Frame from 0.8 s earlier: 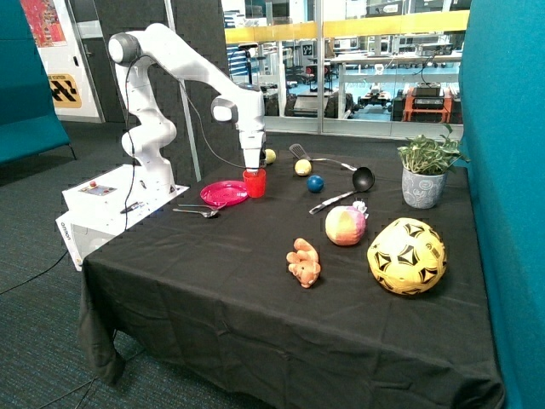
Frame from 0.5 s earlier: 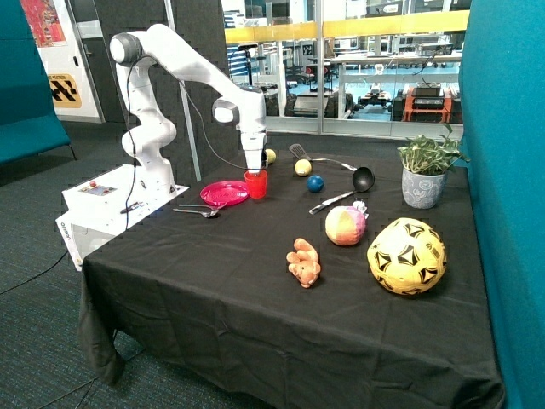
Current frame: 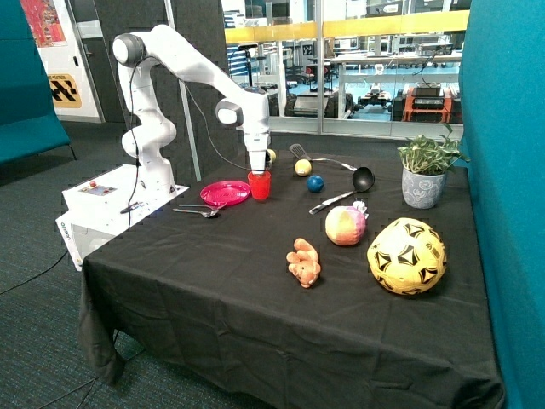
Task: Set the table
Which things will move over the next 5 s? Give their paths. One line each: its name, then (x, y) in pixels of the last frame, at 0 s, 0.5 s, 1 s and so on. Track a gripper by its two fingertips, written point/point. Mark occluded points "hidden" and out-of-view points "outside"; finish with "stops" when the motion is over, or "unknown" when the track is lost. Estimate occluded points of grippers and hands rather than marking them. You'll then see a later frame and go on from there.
gripper: (260, 177)/(260, 177) (261, 179)/(261, 179) (261, 181)/(261, 181) (261, 182)/(261, 181) (262, 182)/(262, 182) (262, 183)/(262, 180) (260, 183)/(260, 178) (258, 181)/(258, 176) (256, 177)/(255, 172) (251, 172)/(251, 167) (242, 173)/(243, 168)

